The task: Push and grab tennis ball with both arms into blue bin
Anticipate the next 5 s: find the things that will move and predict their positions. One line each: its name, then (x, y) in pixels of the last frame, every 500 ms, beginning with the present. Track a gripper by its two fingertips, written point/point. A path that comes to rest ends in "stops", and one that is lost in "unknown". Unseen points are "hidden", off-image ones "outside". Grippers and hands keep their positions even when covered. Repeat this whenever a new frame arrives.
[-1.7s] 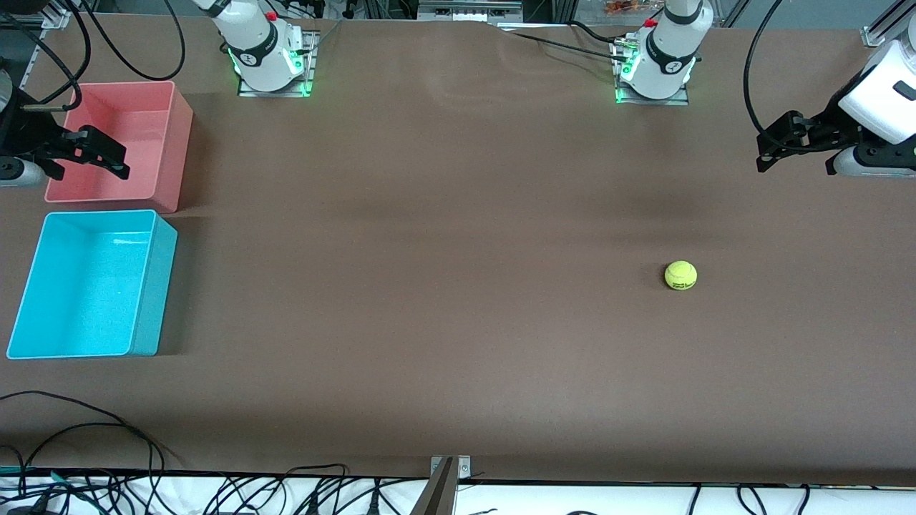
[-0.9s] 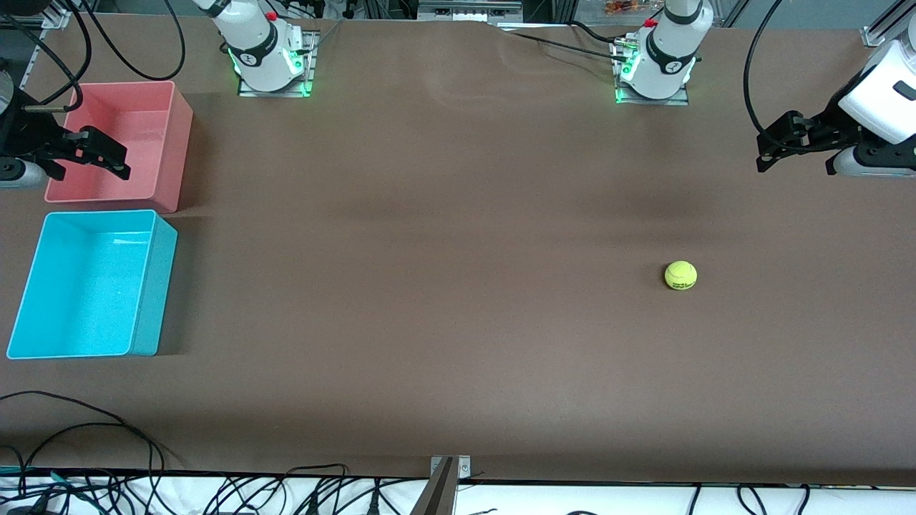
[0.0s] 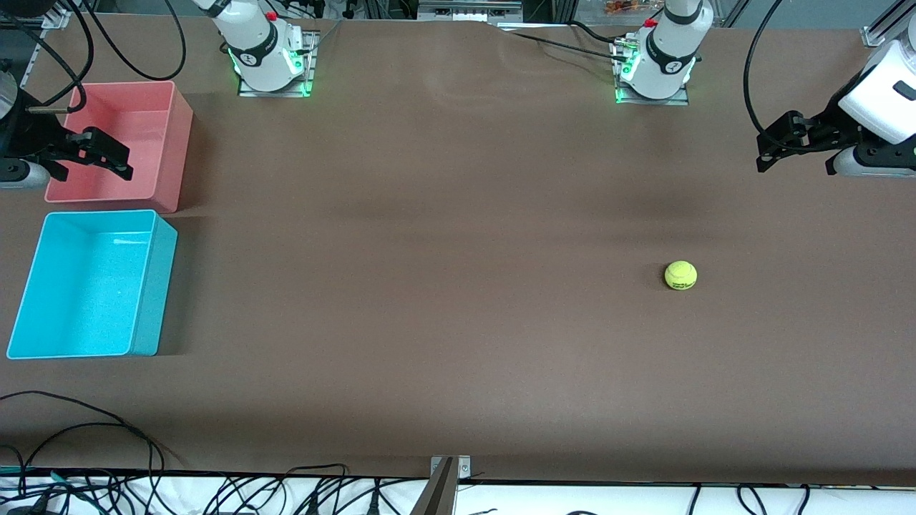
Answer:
robot's left gripper: (761, 165)/(824, 168) (761, 165)/(823, 168) (754, 162)/(816, 167) (751, 161)/(813, 165) (750, 167)/(811, 170) (750, 171)/(812, 175) (764, 161)/(826, 164) (770, 159)/(831, 160) (768, 161)/(828, 161) (757, 157)/(815, 157) (745, 189)/(799, 188)
robot's right gripper: (69, 176)/(127, 175) (71, 177)/(130, 175) (71, 176)/(130, 174) (67, 180)/(127, 179) (67, 184)/(125, 183) (66, 185)/(124, 184) (61, 184)/(120, 184) (73, 184)/(129, 182) (90, 184)/(146, 180) stops

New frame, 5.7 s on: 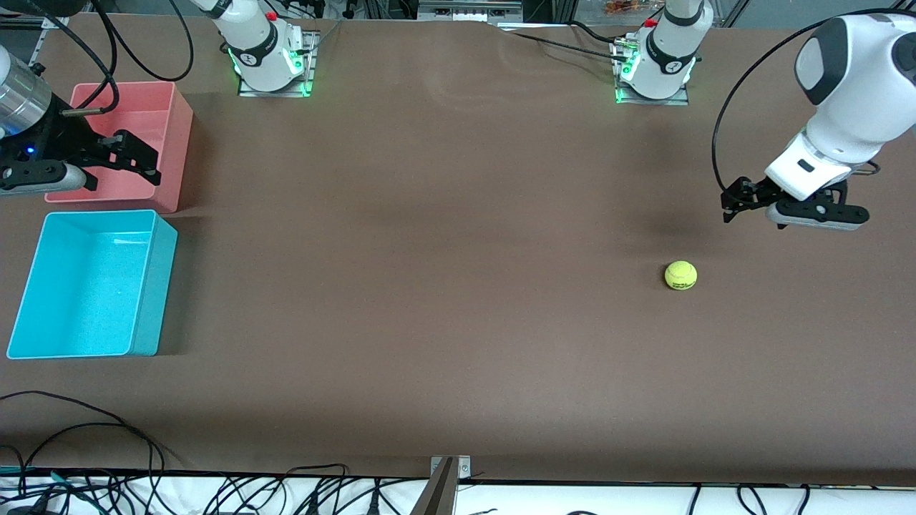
robot's left gripper: (726, 217)/(775, 223) (721, 225)/(758, 236) (729, 233)/(729, 233) (719, 248)/(719, 248) (728, 254)/(728, 254) (719, 251)/(719, 251) (711, 245)/(711, 245) (711, 254)/(711, 255) (710, 267)/(711, 267) (714, 275)/(714, 275) (712, 277)/(712, 277)

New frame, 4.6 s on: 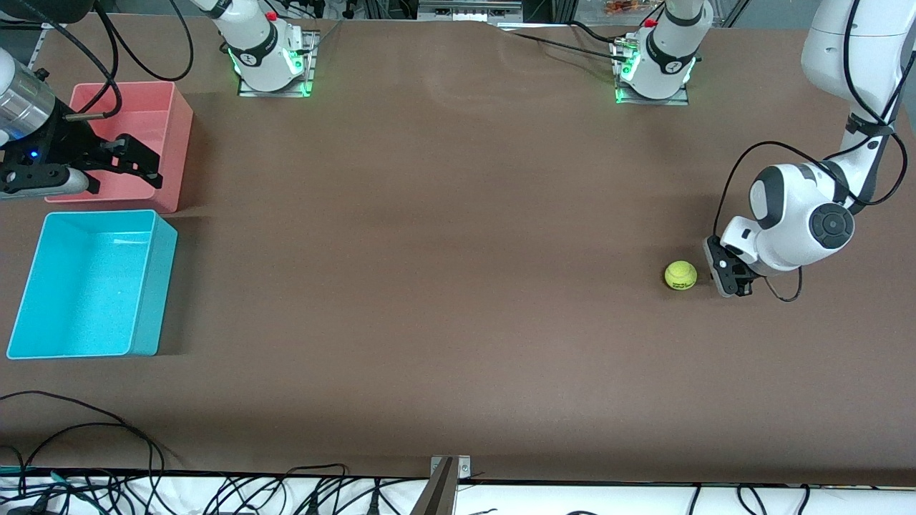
yellow tennis ball: (681, 275) (681, 275) (647, 268) (535, 248) (422, 225) (340, 209) (259, 193) (217, 184) (220, 182) stops
robot's left gripper: (714, 275)/(714, 276) (712, 277)/(712, 278) (683, 285)/(683, 285) (631, 284)/(631, 284) (656, 276)/(659, 281) (684, 236)/(708, 266) (703, 212)/(737, 248) (731, 202)/(781, 234) (762, 178)/(819, 204) (759, 158)/(816, 175) (745, 145)/(802, 154)
robot's right gripper: (100, 188)/(157, 183) (100, 186)/(157, 180) (104, 186)/(161, 180) (93, 186)/(149, 181) (111, 198)/(166, 193) (133, 209)/(185, 203) (156, 213)/(205, 207) (179, 218)/(225, 211) (199, 219)/(241, 208) (191, 215)/(231, 199) (184, 209)/(216, 186)

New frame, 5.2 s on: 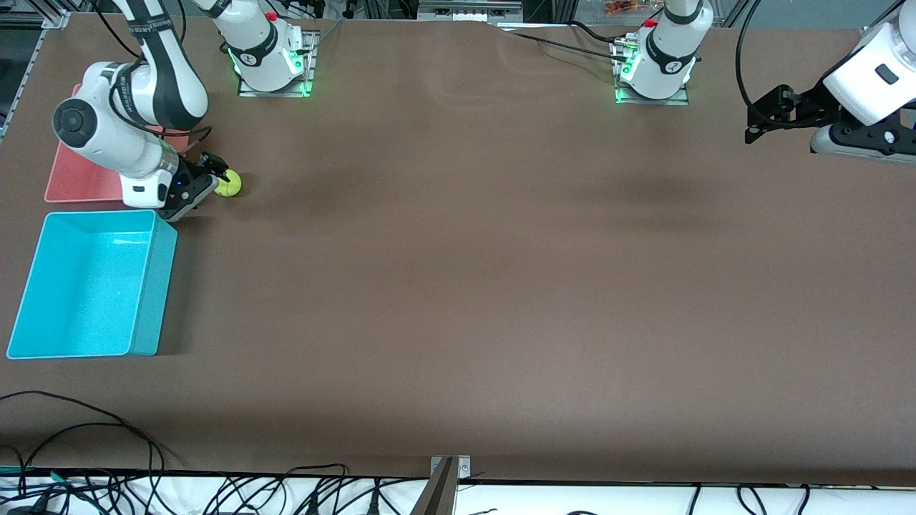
yellow tennis ball: (228, 183) (229, 183) (229, 184) (227, 186) (226, 187) (208, 197) (176, 215) (124, 240) (121, 247) (121, 252) (120, 259)
robot's left gripper: (750, 137)/(808, 146) (752, 136)/(810, 145) (749, 136)/(808, 146) (769, 144)/(830, 152) (764, 158)/(824, 166) (762, 158)/(821, 166) (766, 159)/(825, 166) (760, 158)/(820, 166) (759, 158)/(819, 166) (755, 157)/(814, 165) (751, 156)/(810, 165)
robot's right gripper: (195, 205)/(224, 180) (212, 202)/(235, 174) (220, 197)/(241, 169) (216, 201)/(234, 171) (220, 197)/(233, 176) (209, 205)/(224, 185) (168, 230)/(187, 207) (119, 255)/(137, 230) (99, 269)/(113, 245) (119, 267)/(131, 243) (112, 274)/(130, 240)

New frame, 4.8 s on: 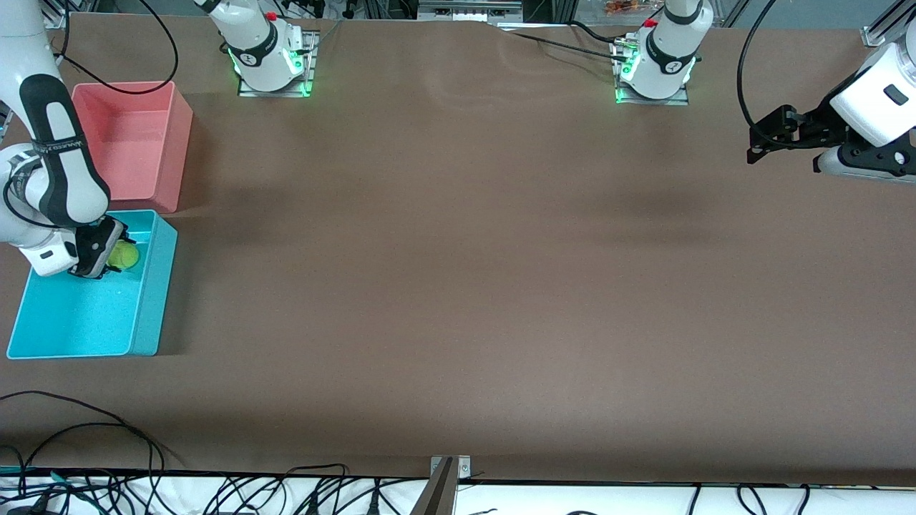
yellow tennis ball: (122, 255) (119, 264) (115, 274) (114, 280) (114, 274) stops
robot's right gripper: (119, 268)/(132, 243) (101, 282)/(120, 247) (82, 269)/(108, 230) (110, 233)/(146, 197) (111, 215)/(157, 190) (86, 188)/(138, 179) (62, 160)/(117, 159) (60, 158)/(115, 159) (53, 174)/(109, 176) (55, 187)/(111, 190) (54, 183)/(109, 189)

